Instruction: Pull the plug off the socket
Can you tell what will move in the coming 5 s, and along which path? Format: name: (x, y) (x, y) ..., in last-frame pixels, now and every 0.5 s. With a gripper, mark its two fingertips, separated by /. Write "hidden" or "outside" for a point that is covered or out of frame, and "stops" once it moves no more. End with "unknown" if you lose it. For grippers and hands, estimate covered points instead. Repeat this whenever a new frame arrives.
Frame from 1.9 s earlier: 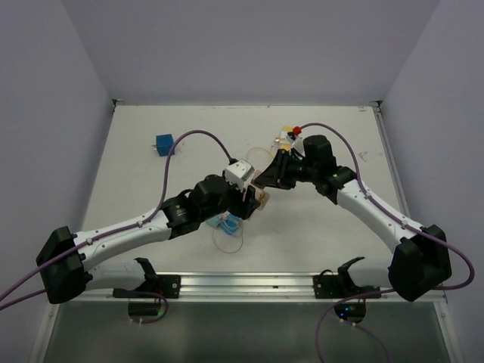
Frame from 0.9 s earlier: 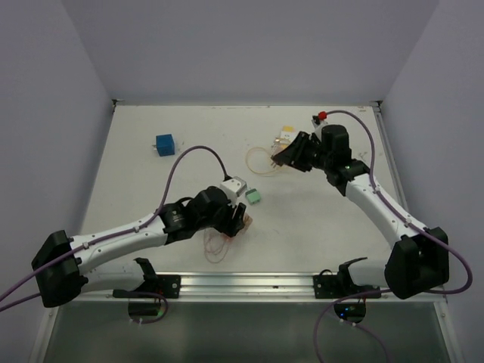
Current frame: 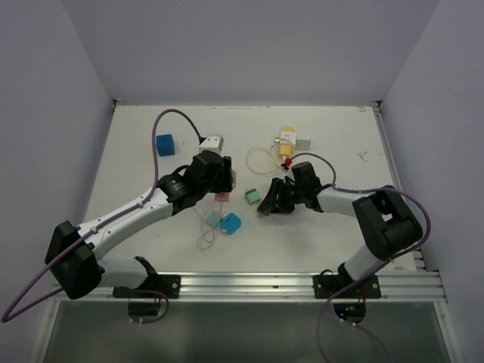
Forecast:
pink cube socket: (226, 179) (228, 175) (232, 165) (234, 159) (236, 155) (247, 155) (253, 155) (230, 136) hidden hidden hidden
salmon plug with pink cable: (222, 196) (225, 191) (231, 182) (234, 177) (237, 174) (246, 175) (250, 175) (249, 201) (247, 214) stops
robot's left gripper: (214, 178)/(232, 179) (214, 178)/(231, 178) (219, 168)/(236, 164) (222, 163)/(238, 157) (221, 159)/(237, 153) (231, 156)/(247, 151) (237, 154)/(252, 149) (204, 133)/(218, 124) (184, 139)/(199, 130) (159, 161)/(175, 155) (158, 176)/(174, 172)
robot's right gripper: (259, 208)/(268, 210) (267, 192)/(285, 195) (244, 183)/(260, 184) (227, 177)/(239, 176) (230, 175)/(235, 175) (240, 177)/(245, 176) (245, 176)/(250, 177) (241, 210)/(246, 211) (242, 215)/(248, 214) (239, 219)/(245, 218) (237, 214)/(255, 209)

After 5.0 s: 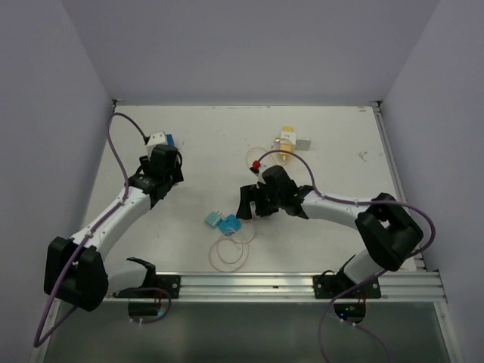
pink cube socket: hidden (168, 168) (168, 159) (167, 154) (166, 150) stops
robot's left gripper: (158, 176)/(174, 172) (157, 164)/(173, 161) (159, 155)/(174, 154) (156, 148)/(171, 146) (147, 139)/(171, 136) (138, 151)/(165, 145) (151, 176)/(177, 171) stops
robot's right gripper: (237, 215)/(255, 210) (248, 194)/(269, 185) (259, 199)/(280, 191) (261, 201)/(282, 193) (258, 199)/(280, 192) (274, 165)/(298, 166) (282, 142)/(304, 146) (283, 131)/(298, 136) (275, 138)/(284, 141) (260, 155)/(268, 155) (274, 137)/(295, 140)

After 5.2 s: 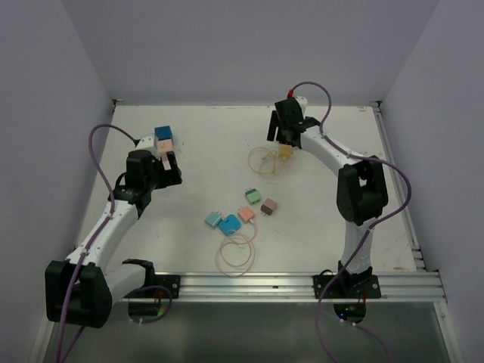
white cube socket: hidden hidden hidden hidden hidden (266, 144) (233, 166) (228, 167) (226, 168) (224, 170) (222, 172)
orange plug with yellow cable: (285, 150) (285, 150) (286, 150) (285, 151) (285, 153) (272, 157) (243, 179) (237, 182) (235, 183) (233, 186) (232, 188)
yellow plug: hidden hidden hidden hidden hidden (260, 132) (225, 153) (222, 152) (220, 154) (219, 155) (217, 157)
robot's left gripper: (155, 176)/(180, 172) (155, 177)/(180, 173) (156, 177)/(181, 173) (157, 176)/(181, 172) (158, 176)/(182, 173) (169, 177)/(192, 173) (193, 162)/(210, 154) (214, 168)/(230, 156) (217, 172)/(233, 160) (222, 171)/(232, 164) (220, 174)/(231, 167)
robot's right gripper: (275, 137)/(296, 141) (279, 140)/(299, 144) (281, 139)/(296, 141) (278, 143)/(295, 144) (278, 145)/(293, 144) (263, 148)/(278, 145) (232, 171)/(246, 165) (228, 172)/(241, 168) (228, 176)/(241, 172) (226, 176)/(238, 172) (227, 179)/(244, 172)

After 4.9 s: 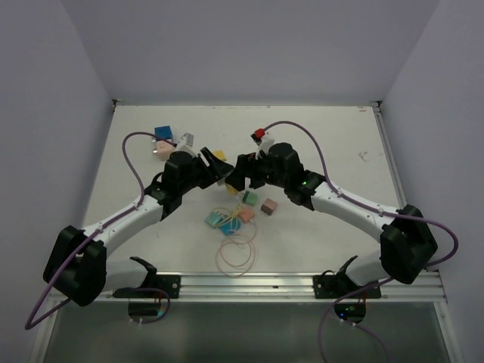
white cube socket: (223, 172) (220, 172) (219, 163) (225, 155) (215, 133) (196, 108) (211, 140) (219, 165) (224, 176) (231, 185) (235, 189)
orange plug with yellow cable: (232, 188) (231, 188) (229, 178) (236, 172) (245, 181) (260, 198) (270, 189) (269, 193) stops
yellow plug: (218, 157) (214, 157) (211, 147) (217, 139) (204, 119) (178, 98) (198, 124) (210, 146) (219, 156) (229, 164) (236, 170)
white plug: hidden hidden hidden hidden (228, 125) (207, 97) (227, 132) (237, 161) (243, 175) (250, 187) (254, 191)
robot's left gripper: (221, 174)/(232, 167) (217, 173)/(228, 167) (215, 162)/(226, 156) (216, 153)/(227, 148) (207, 130)/(219, 124) (186, 112)/(198, 104) (201, 136)/(214, 134) (210, 162)/(221, 164) (215, 168)/(226, 173) (225, 176)/(234, 183) (231, 181)/(241, 188)
robot's right gripper: (226, 180)/(243, 173) (225, 187)/(242, 180) (220, 180)/(230, 175) (224, 175)/(233, 170) (237, 189)/(246, 185) (248, 203)/(258, 199) (266, 181)/(276, 181) (264, 190)/(275, 191) (261, 185)/(279, 186) (246, 159)/(264, 161) (229, 165)/(246, 166)

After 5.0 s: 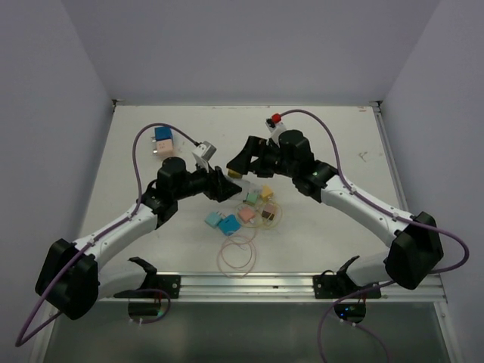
white cube socket: (235, 189) (235, 187) (236, 190) (240, 201) (240, 216) (226, 189) (223, 185) (221, 183) (223, 176) (222, 166) (223, 168)
yellow plug: (236, 170) (237, 166) (235, 168) (237, 149) (256, 102) (269, 167) (275, 184) (280, 194) stops
white plug: (254, 191) (253, 189) (255, 190) (258, 201) (258, 219) (244, 188) (240, 183) (238, 181) (241, 174) (240, 167) (242, 172)
robot's left gripper: (231, 181)/(241, 188) (232, 178)/(242, 185) (232, 182)/(243, 189) (234, 193)/(245, 199) (234, 210)/(246, 215) (217, 183)/(229, 185) (211, 179)/(223, 179) (212, 179)/(223, 179) (213, 176)/(224, 175) (214, 158)/(226, 159) (216, 163)/(227, 164)
robot's right gripper: (228, 165)/(246, 167) (230, 170)/(238, 171) (229, 170)/(239, 170) (231, 152)/(241, 152) (249, 104)/(259, 105) (262, 173)/(272, 174) (274, 194)/(284, 194) (272, 194)/(288, 193) (264, 176)/(281, 173) (249, 186)/(260, 173) (242, 181)/(250, 164)

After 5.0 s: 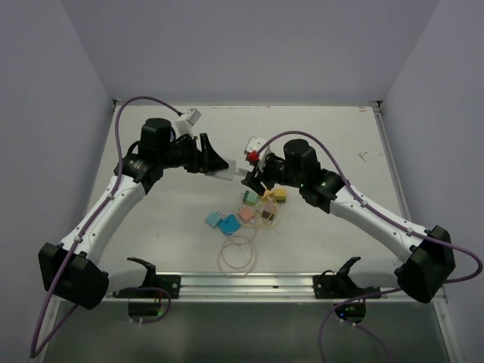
white cube socket: (223, 169) (223, 169) (222, 166) (202, 147) (187, 150) (175, 164) (167, 167) (167, 168) (168, 166) (160, 169) (158, 171)
white plug: (242, 172) (242, 173) (240, 172) (248, 190) (252, 198) (257, 202) stops
robot's left gripper: (216, 164)/(227, 165) (218, 164)/(229, 165) (216, 161)/(227, 161) (191, 131)/(204, 132) (179, 152)/(192, 150) (165, 167)/(179, 162) (155, 168)/(168, 161) (158, 171)/(169, 163) (165, 166)/(173, 157) (153, 170)/(166, 157) (146, 171)/(158, 157)
robot's right gripper: (242, 181)/(249, 164) (233, 179)/(237, 167) (233, 172)/(234, 167) (251, 193)/(252, 189) (246, 204)/(248, 200) (256, 200)/(261, 197) (254, 187)/(272, 175) (267, 184)/(287, 169) (267, 189)/(287, 174) (267, 191)/(286, 177) (267, 194)/(286, 179)

